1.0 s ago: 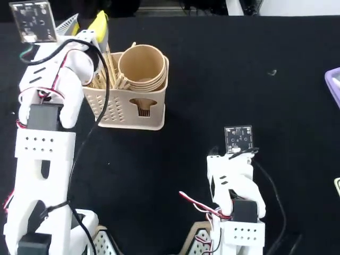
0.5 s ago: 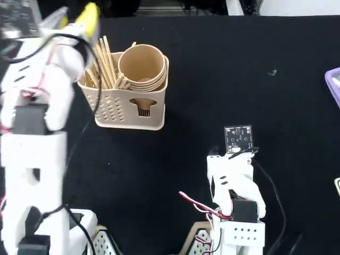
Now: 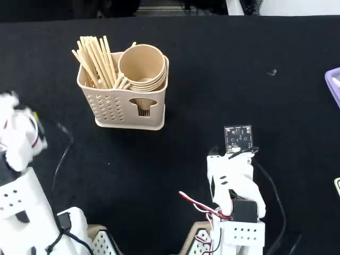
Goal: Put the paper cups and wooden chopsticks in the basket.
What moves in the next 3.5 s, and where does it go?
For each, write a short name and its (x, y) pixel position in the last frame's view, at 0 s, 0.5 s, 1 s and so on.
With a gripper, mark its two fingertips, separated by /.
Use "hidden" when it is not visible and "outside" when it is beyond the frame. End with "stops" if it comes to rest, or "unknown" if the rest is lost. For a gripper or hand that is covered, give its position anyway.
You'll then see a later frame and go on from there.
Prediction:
left gripper: (35, 115)/(24, 112) (48, 142)/(40, 141) (62, 168)/(56, 170) (74, 178)/(69, 180) (76, 177)/(71, 179) (88, 175)/(82, 176) stops
right gripper: (226, 164)/(217, 161) (225, 168)/(217, 167) (223, 173)/(217, 173) (223, 176)/(217, 175) stops

